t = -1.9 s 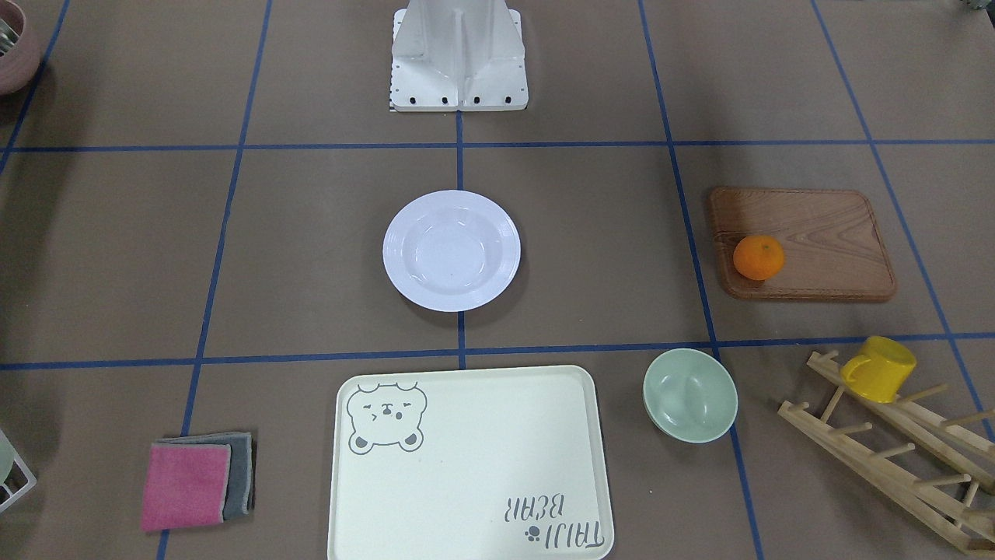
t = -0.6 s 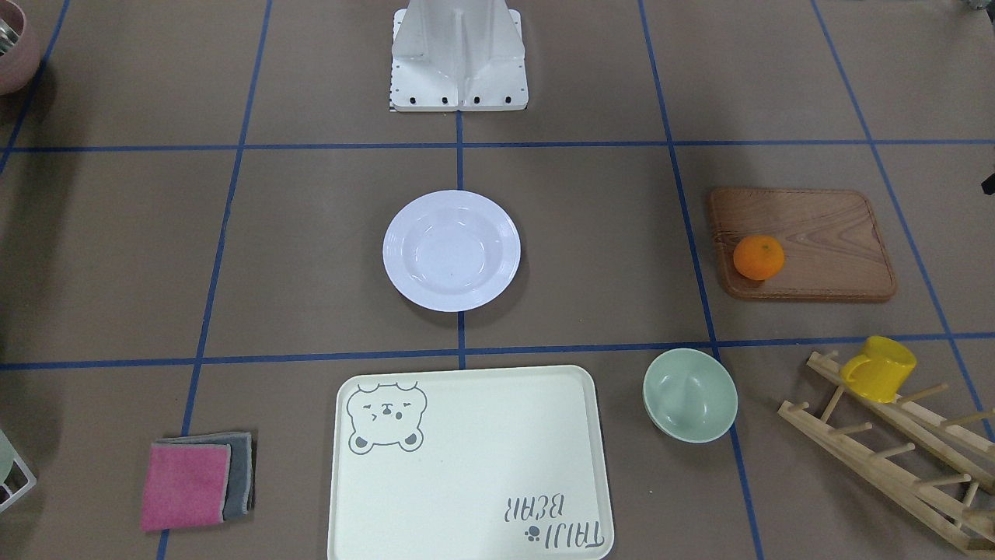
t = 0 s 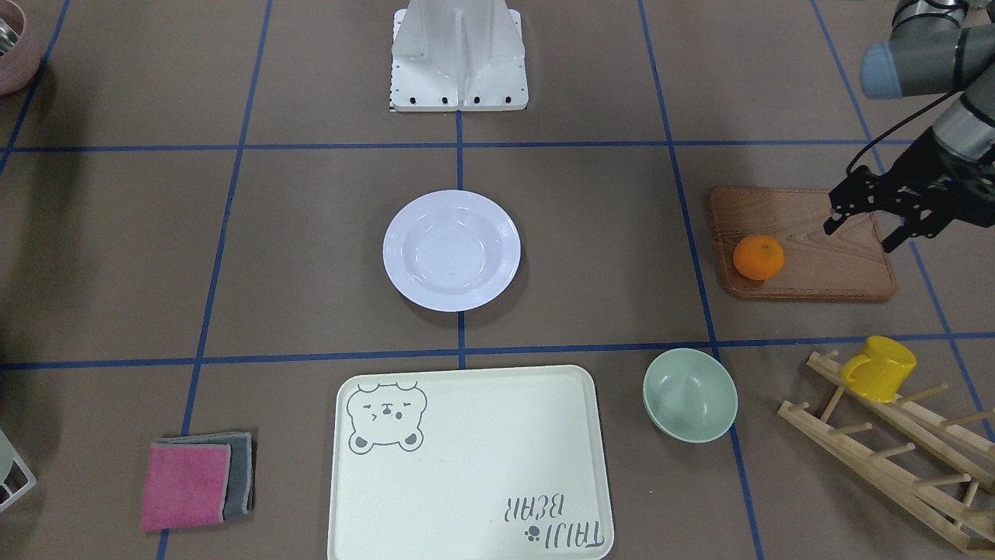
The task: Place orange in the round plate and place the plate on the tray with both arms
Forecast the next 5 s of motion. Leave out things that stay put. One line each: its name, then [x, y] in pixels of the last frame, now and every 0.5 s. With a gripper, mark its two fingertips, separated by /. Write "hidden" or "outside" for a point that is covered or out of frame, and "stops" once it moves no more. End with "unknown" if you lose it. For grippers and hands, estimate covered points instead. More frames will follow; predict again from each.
orange: [759, 257] [759, 257] [746, 253] [723, 247] [679, 242] [561, 241] [461, 240] [449, 241] stops
robot's left gripper: [886, 249]/[831, 231] [811, 257]/[759, 244] [789, 262]/[738, 251] [774, 261]/[732, 251] [699, 249]/[656, 241] [558, 231]/[513, 228] [482, 241]/[440, 241] [478, 238]/[425, 235] [587, 246]/[527, 237] [823, 264]/[755, 248] outside/[963, 218]
robot's right gripper: outside outside outside outside outside outside [13, 237]/outside [68, 227]/[18, 231] [139, 214]/[103, 216] [223, 197]/[201, 197] [282, 171]/[265, 173]

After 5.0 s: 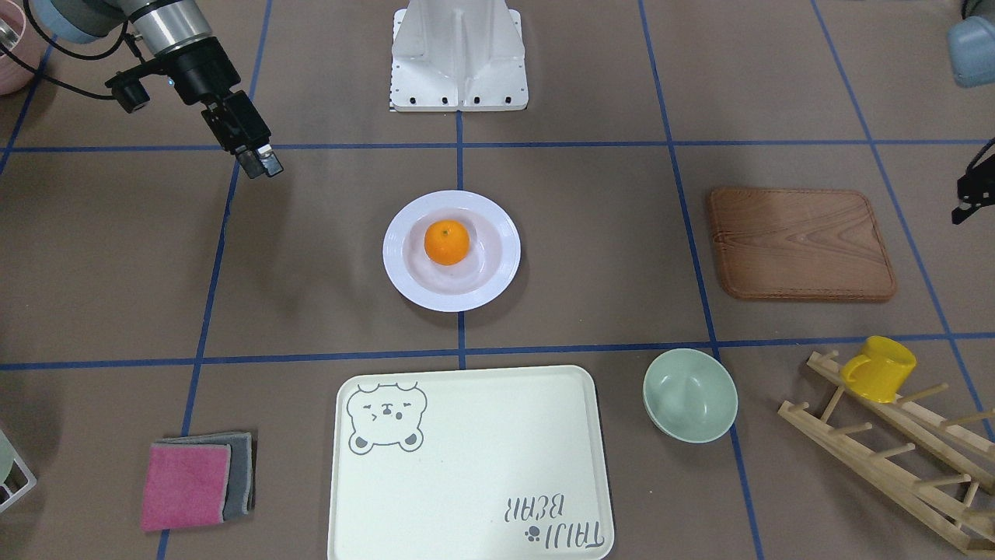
orange: [446, 241] [446, 241] [446, 241] [446, 241] [449, 243] [453, 252] [458, 263] [446, 295] [455, 378] [464, 460] [467, 481]
white round plate: [451, 250] [451, 250] [451, 250] [451, 251] [454, 253] [458, 257] [461, 262] [451, 284] [461, 362] [471, 440] [478, 461]
robot's left gripper: outside/[954, 221] outside outside outside outside outside/[993, 195] outside/[993, 193] outside outside outside outside
robot's right gripper: [277, 173]/[260, 175] [342, 169]/[330, 172] [391, 190]/[382, 189] [413, 205]/[402, 202] [427, 218]/[417, 215] [432, 226]/[421, 223] [431, 227]/[429, 227] [413, 240]/[413, 240] [408, 339]/[407, 338] [441, 408]/[440, 406] [467, 393]/[456, 382]

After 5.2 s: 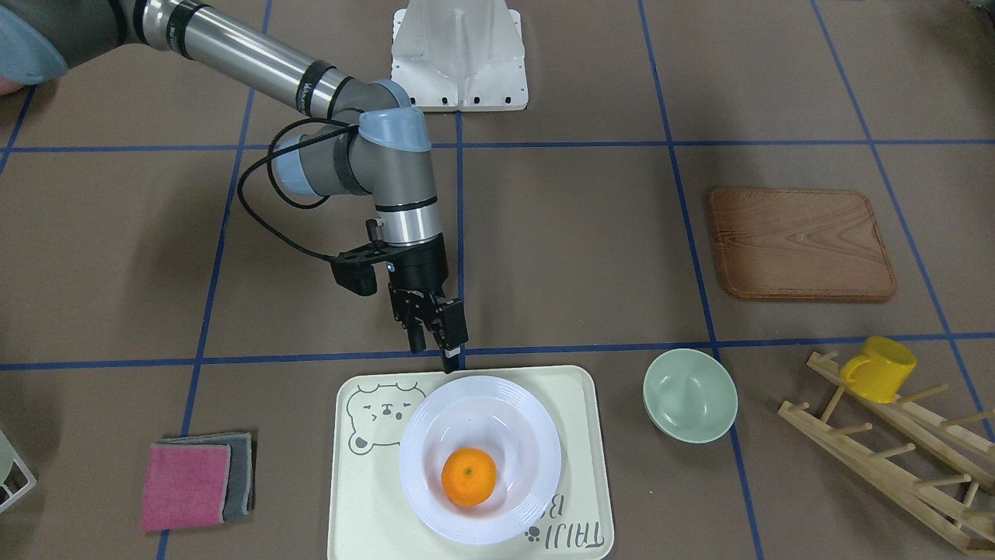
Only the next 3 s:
robot's right gripper: [450, 369]/[424, 353] [306, 356]/[251, 334] [33, 349]/outside outside outside outside outside

